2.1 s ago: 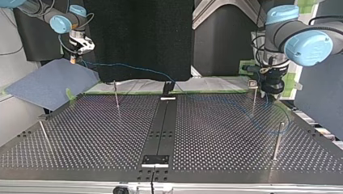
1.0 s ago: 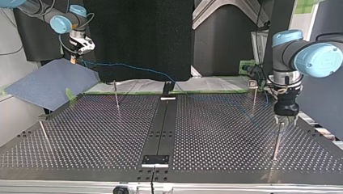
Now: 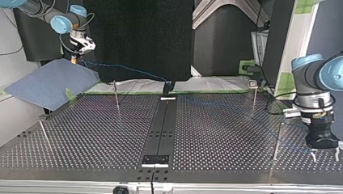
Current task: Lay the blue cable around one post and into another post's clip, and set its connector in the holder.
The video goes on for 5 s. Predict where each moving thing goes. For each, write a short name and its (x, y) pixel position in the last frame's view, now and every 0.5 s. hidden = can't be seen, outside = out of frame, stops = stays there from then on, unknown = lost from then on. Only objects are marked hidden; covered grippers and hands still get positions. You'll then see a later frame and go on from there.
robot's left gripper: (325, 160) (330, 169) (315, 165) (306, 162) (297, 156) (292, 152) (289, 149) (291, 149) (284, 142) (283, 140) (284, 136)

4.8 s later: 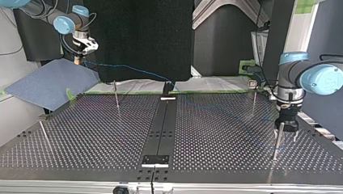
robot's left gripper: (285, 138) (286, 137) (284, 132) (285, 131) (287, 120) (298, 116) (315, 124) (298, 128) (275, 111) (273, 103) (271, 93)

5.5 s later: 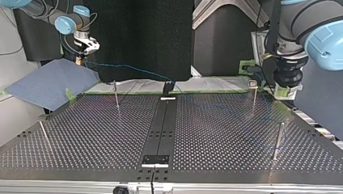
robot's left gripper: (284, 89) (287, 88) (287, 88) (287, 89) (267, 88) (236, 80) (217, 82) (202, 72) (188, 61) (169, 58) (144, 53)

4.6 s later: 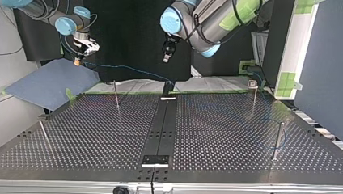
robot's left gripper: (166, 57) (142, 53) (142, 71) (148, 69) (153, 66) (153, 72) (156, 73) (156, 74) (156, 78) stops

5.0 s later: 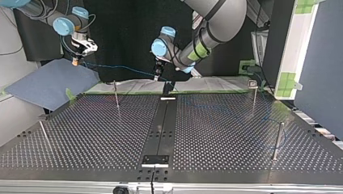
blue cable: (205, 106) (204, 106) (204, 106) (203, 105) (201, 104) (198, 102) (195, 100) (195, 101) (196, 103) (197, 106) (198, 106)
robot's left gripper: (156, 79) (154, 79) (153, 79) (150, 77) (146, 76) (143, 77) (140, 79) (139, 81) (140, 81) (146, 84) (146, 84)
robot's right gripper: (78, 62) (77, 61) (76, 61) (74, 61) (71, 61) (64, 65) (57, 69) (58, 73) (61, 76) (64, 79) (68, 80)

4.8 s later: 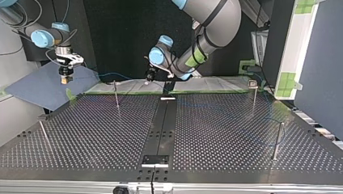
robot's left gripper: (146, 83) (147, 86) (148, 88) (148, 89) (149, 89) (148, 85) (148, 89) (149, 90) (150, 91) (148, 87) (146, 86)
robot's right gripper: (67, 80) (67, 80) (66, 81) (66, 80) (65, 80) (66, 80) (66, 80) (65, 81) (67, 80) (68, 80) (77, 84)

